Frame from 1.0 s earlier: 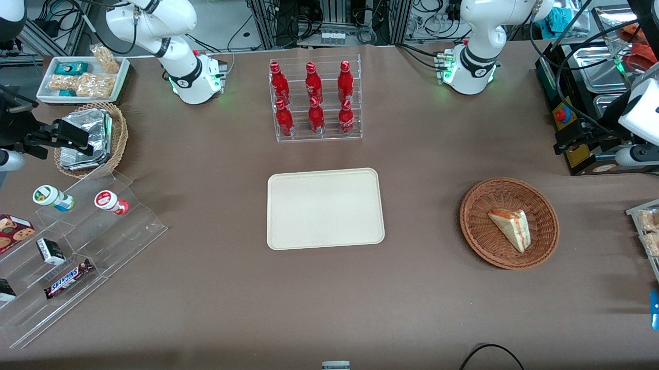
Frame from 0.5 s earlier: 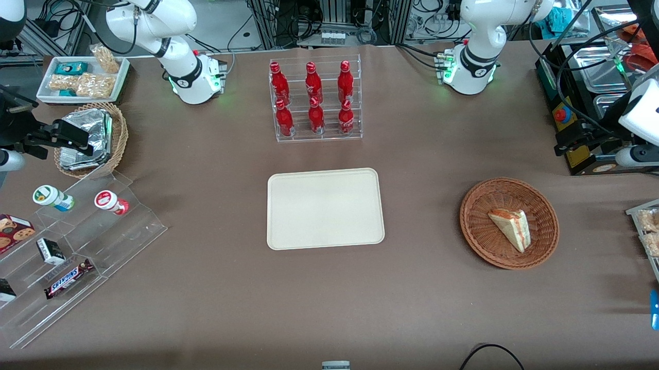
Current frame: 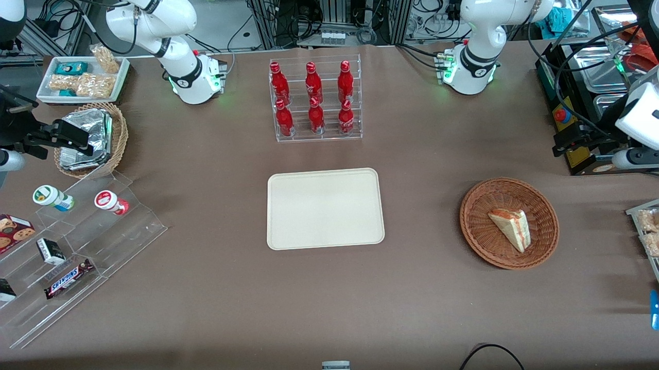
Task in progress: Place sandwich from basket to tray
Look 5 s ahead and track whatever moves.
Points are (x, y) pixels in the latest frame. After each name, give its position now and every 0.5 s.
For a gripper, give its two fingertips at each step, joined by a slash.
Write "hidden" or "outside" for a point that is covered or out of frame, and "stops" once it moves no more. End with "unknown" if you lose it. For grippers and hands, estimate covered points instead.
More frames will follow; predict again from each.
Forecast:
wedge sandwich: (512, 228) (512, 228) (512, 228) (512, 228) (511, 229) (499, 227) (453, 218) (369, 215) (331, 207) stops
gripper: (557, 153)/(599, 150) (540, 160)/(578, 158) (511, 201)/(542, 198) (508, 219)/(531, 204) (501, 226)/(520, 212) (505, 217)/(510, 214) (450, 204)/(455, 203) (363, 200)/(367, 199) (327, 192)/(331, 191) (320, 195)/(335, 193) (331, 187)/(360, 182)

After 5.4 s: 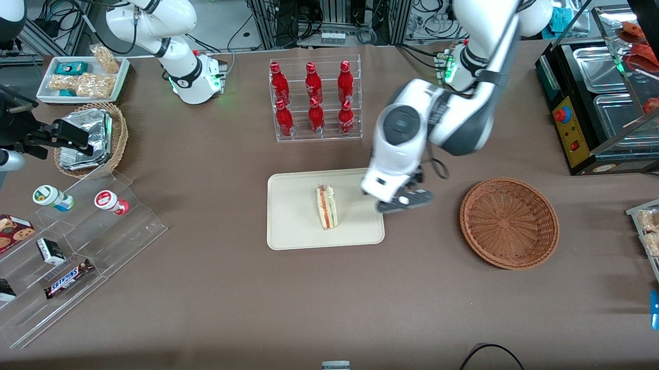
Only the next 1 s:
gripper: (376, 194)/(407, 187) (448, 187)/(482, 183) (499, 167)/(537, 168)

